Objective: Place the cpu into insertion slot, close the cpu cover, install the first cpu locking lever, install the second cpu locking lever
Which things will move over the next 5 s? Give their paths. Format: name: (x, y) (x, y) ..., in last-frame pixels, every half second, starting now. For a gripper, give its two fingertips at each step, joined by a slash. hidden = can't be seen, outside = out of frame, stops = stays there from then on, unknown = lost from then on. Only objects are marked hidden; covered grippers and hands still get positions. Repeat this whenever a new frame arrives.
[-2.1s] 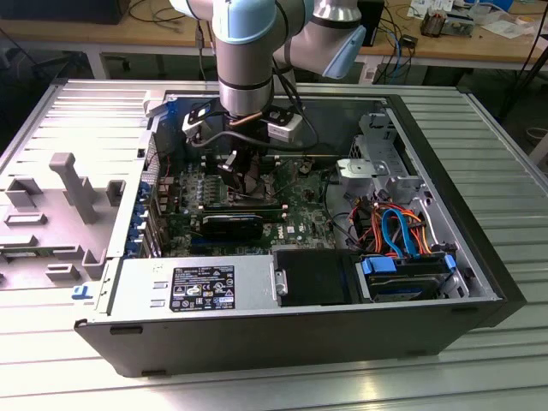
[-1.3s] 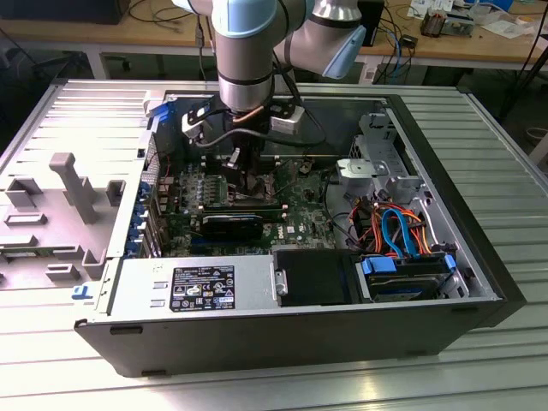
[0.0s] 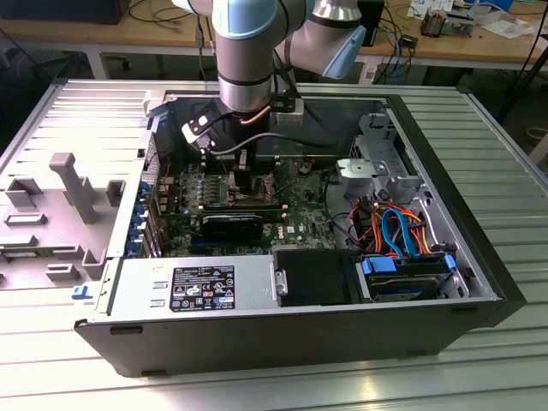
gripper: (246, 192)/(248, 175) (247, 192)/(247, 175) (249, 193)/(247, 176) (253, 196)/(251, 179) stops

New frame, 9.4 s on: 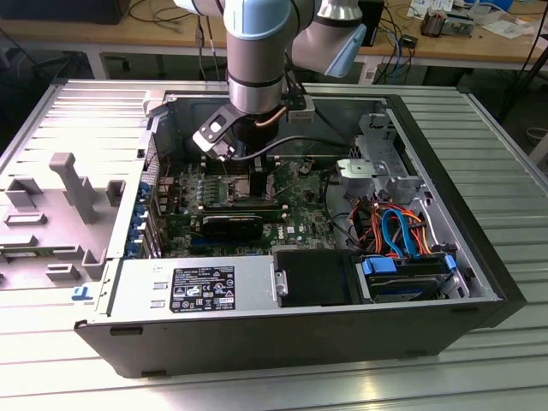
gripper: (256, 195)/(253, 175) (256, 194)/(253, 174) (256, 194)/(253, 174) (256, 194)/(253, 174) (256, 191)/(253, 171) (255, 187)/(254, 177) (255, 181)/(255, 180) (255, 176)/(255, 176) (255, 172)/(255, 172) stops

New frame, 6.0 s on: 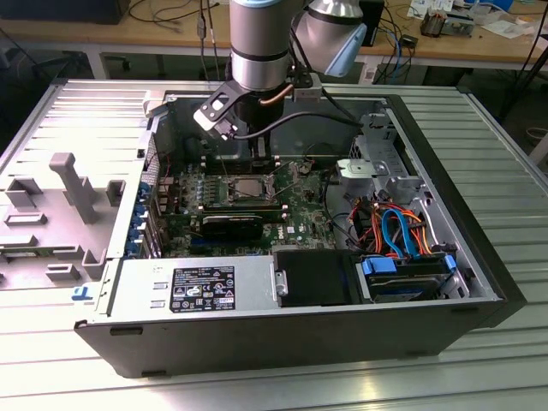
gripper: (257, 171)/(257, 171) (264, 171)/(264, 171) (267, 169)/(267, 169) (272, 168)/(272, 168) (280, 166)/(280, 166) (292, 165)/(292, 164) (305, 165)/(305, 164) (309, 167)/(309, 167) (307, 170)/(307, 169) (300, 169)/(300, 169) (293, 169)/(293, 169)

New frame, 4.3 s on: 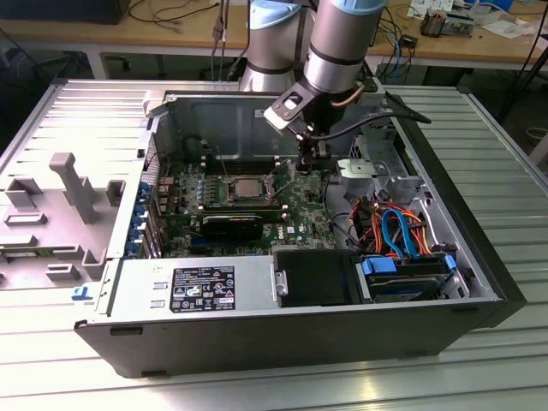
metal CPU socket cover: (282, 176) (278, 175) (276, 174) (274, 174) (267, 175) (260, 176) (247, 185) stops
gripper: (302, 169)/(302, 169) (296, 169)/(296, 169) (291, 169)/(291, 169) (288, 169)/(288, 169) (284, 170)/(284, 169) (278, 170)/(278, 170) (271, 172)/(271, 172) (264, 176)/(263, 176) (249, 179)/(249, 179) (241, 184)/(241, 184) (239, 187)/(239, 187)

